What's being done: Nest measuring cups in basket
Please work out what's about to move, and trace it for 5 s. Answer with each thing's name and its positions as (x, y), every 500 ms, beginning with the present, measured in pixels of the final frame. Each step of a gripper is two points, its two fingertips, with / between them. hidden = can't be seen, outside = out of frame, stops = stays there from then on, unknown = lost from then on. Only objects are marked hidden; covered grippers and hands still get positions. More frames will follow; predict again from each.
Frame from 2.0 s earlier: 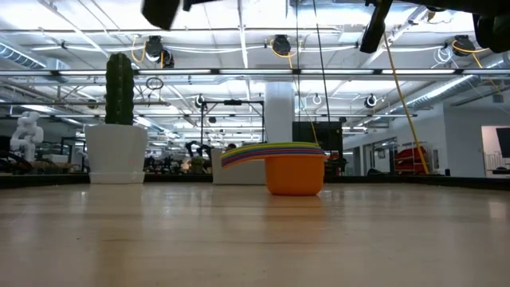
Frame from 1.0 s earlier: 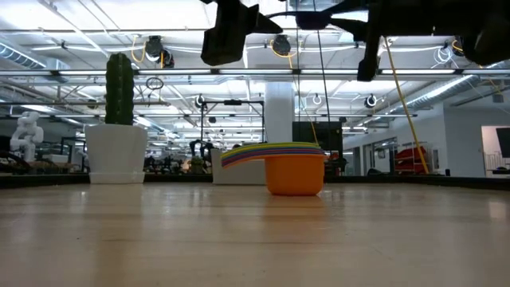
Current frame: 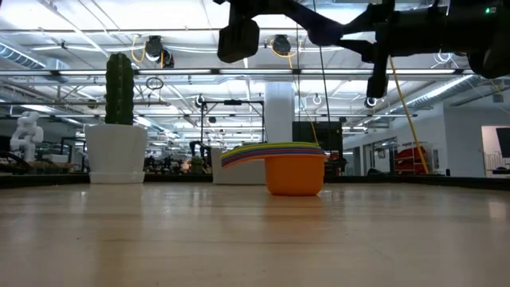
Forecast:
purple measuring cup: (316, 26) (317, 37) (325, 42) (299, 41) (273, 41) (269, 81) (278, 98) (288, 125) (287, 131) (285, 139) (284, 146)
robot's left gripper: (294, 9)/(294, 10) (294, 11)/(294, 12) (295, 21)/(295, 22) (233, 28)/(233, 29) (233, 30)/(233, 31) (234, 65)/(234, 65) (246, 82)/(246, 83) (256, 112)/(256, 113) (258, 110)/(253, 125) (257, 111)/(245, 134) (249, 120)/(236, 134)
robot's right gripper: (328, 33)/(328, 37) (330, 38)/(329, 50) (360, 60)/(360, 75) (359, 52)/(358, 67) (358, 54)/(359, 68) (357, 58)/(358, 70) (356, 61)/(358, 73) stops

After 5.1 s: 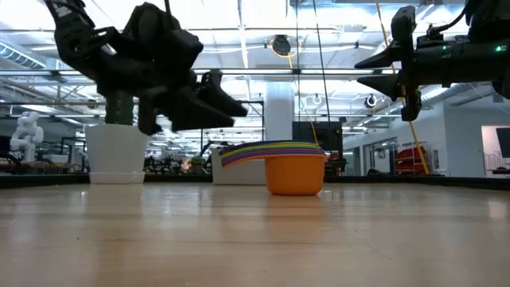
robot's left gripper: (247, 115)/(234, 126) (238, 113)/(235, 108) (243, 92)/(239, 81) (243, 92)/(246, 85) (239, 102)/(245, 98) (237, 148)/(244, 148) (247, 169)/(254, 170) (255, 162)/(260, 163) (253, 164)/(258, 165) (251, 166)/(255, 168) (256, 163)/(259, 163)
robot's right gripper: (356, 65)/(358, 76) (354, 65)/(356, 77) (352, 60)/(353, 73) (334, 56)/(336, 66) (325, 76)/(325, 76) (326, 77)/(326, 77) (324, 73)/(324, 73) stops

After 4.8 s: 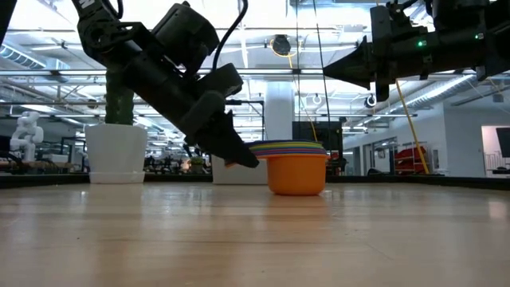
orange measuring cup: (291, 172) (292, 172) (291, 172) (290, 172) (290, 170) (292, 166) (282, 160) (282, 159) (287, 159) (278, 155) (226, 163)
dark blue measuring cup: (289, 167) (290, 167) (289, 167) (289, 167) (290, 165) (291, 162) (283, 157) (283, 157) (287, 157) (279, 153) (230, 163)
red measuring cup: (288, 163) (289, 163) (289, 163) (288, 163) (289, 161) (291, 158) (283, 154) (283, 155) (287, 156) (280, 151) (233, 163)
turquoise measuring cup: (288, 159) (288, 159) (288, 159) (287, 159) (288, 157) (290, 154) (284, 151) (284, 153) (287, 154) (282, 150) (239, 163)
yellow measuring cup: (287, 155) (288, 155) (287, 155) (286, 155) (287, 153) (289, 150) hidden hidden (294, 179) (325, 178) (326, 181)
green measuring cup: (286, 151) (287, 151) (286, 151) (286, 151) (286, 149) (289, 146) hidden hidden hidden (273, 179) (273, 179)
purple measuring cup: (286, 147) (287, 147) (286, 147) (286, 147) (286, 145) (289, 142) hidden hidden (318, 182) hidden (321, 183)
robot's left gripper: (253, 165)/(257, 165) (253, 166)/(258, 165) (248, 172)/(251, 172) (247, 174)/(250, 177) (249, 175)/(251, 177) (250, 175)/(250, 177) (247, 155)/(247, 157) (244, 159)/(243, 160) (247, 155)/(247, 155) (250, 137)/(250, 137) (246, 100)/(246, 100)
robot's right gripper: (324, 70)/(324, 70) (324, 70)/(324, 70) (324, 67)/(324, 67) (324, 66)/(324, 66) (324, 63)/(324, 63) (324, 63)/(324, 63) (324, 65)/(324, 65) (324, 69)/(324, 69) (309, 75)/(309, 75) (305, 51)/(305, 51) (309, 61)/(309, 61)

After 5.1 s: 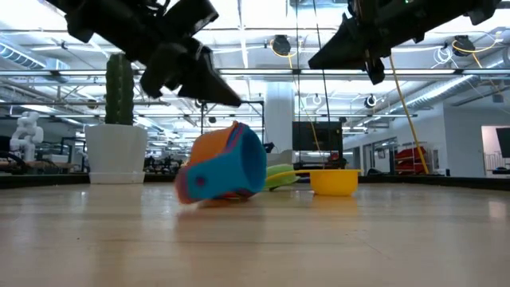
orange measuring cup: (215, 165) (212, 166) (212, 166) (212, 166) (212, 166) (212, 165) (209, 162) (207, 158) (202, 144) (185, 86) (188, 155)
dark blue measuring cup: (220, 165) (217, 166) (217, 166) (217, 166) (217, 166) (216, 165) (214, 161) (211, 157) (205, 140) (186, 70) (189, 145)
red measuring cup: (224, 165) (222, 166) (222, 166) (222, 166) (222, 166) (221, 165) (217, 161) (214, 156) (207, 137) (186, 55) (190, 136)
turquoise measuring cup: (230, 166) (227, 167) (227, 167) (227, 167) (227, 167) (226, 166) (222, 161) (218, 156) (210, 133) (188, 38) (190, 125)
robot's left gripper: (242, 102)/(242, 102) (231, 60)/(231, 60) (192, 65)/(190, 54) (202, 82)/(205, 51) (173, 108)/(190, 90) (170, 163)/(207, 152) (180, 188)/(211, 185) (185, 202)/(189, 203) (181, 151)/(183, 149) (47, 19)/outside (100, 92)/(97, 79)
robot's right gripper: (310, 65)/(310, 65) (314, 77)/(314, 77) (322, 93)/(322, 93) (330, 53)/(330, 53) (336, 41)/(336, 41) (338, 51)/(338, 51) (326, 62)/(326, 62) (323, 69)/(323, 70) (324, 71)/(324, 71) (336, 72)/(336, 72) (345, 84)/(345, 84)

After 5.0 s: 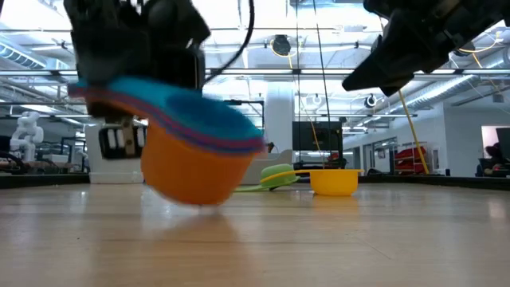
orange measuring cup: (188, 155) (190, 164) (185, 171) (183, 171) (181, 171) (178, 171) (181, 170) (192, 167) (203, 172) stops
dark blue measuring cup: (189, 145) (190, 155) (184, 165) (182, 165) (179, 166) (177, 166) (179, 165) (189, 162) (202, 167) stops
red measuring cup: (190, 136) (191, 147) (183, 158) (181, 159) (178, 160) (175, 161) (177, 160) (187, 158) (200, 162) stops
turquoise measuring cup: (190, 125) (192, 137) (182, 150) (179, 152) (176, 154) (174, 156) (175, 156) (185, 154) (198, 157) stops
robot's left gripper: (100, 92)/(97, 79) (109, 125)/(104, 104) (120, 163)/(116, 147) (114, 189)/(108, 154) (114, 158)/(106, 128) (144, 122)/(137, 107) (135, 123)/(131, 111) (139, 159)/(141, 161) (144, 162)/(146, 170) (151, 100)/(147, 95) (155, 94)/(150, 88)
robot's right gripper: (345, 84)/(345, 84) (340, 94)/(340, 94) (334, 97)/(334, 97) (334, 98)/(334, 98) (324, 136)/(324, 137) (286, 127)/(293, 128) (258, 154)/(265, 150) (261, 154)/(269, 150) (273, 160)/(279, 154) (289, 170)/(291, 165) (297, 184)/(299, 182)

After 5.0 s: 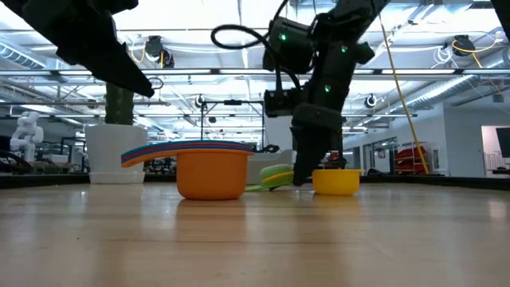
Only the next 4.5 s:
yellow measuring cup: (328, 181) (343, 179) (350, 178) (355, 178) (349, 166) (339, 150) (303, 102) (248, 69) (219, 87) (215, 109)
robot's left gripper: (155, 94)/(150, 88) (157, 92)/(154, 85) (158, 93)/(156, 87) (158, 94)/(156, 87) (159, 92)/(157, 85) (160, 91)/(158, 83) (160, 93)/(158, 84) (142, 101)/(141, 96) (119, 102)/(118, 99) (118, 102)/(117, 98)
robot's right gripper: (297, 184)/(299, 182) (307, 192)/(307, 190) (309, 193)/(309, 191) (311, 194)/(310, 192) (301, 181)/(301, 180) (287, 161)/(288, 163) (257, 103)/(261, 111) (203, 30)/(210, 43) (164, 51)/(174, 60) (167, 83)/(175, 86)

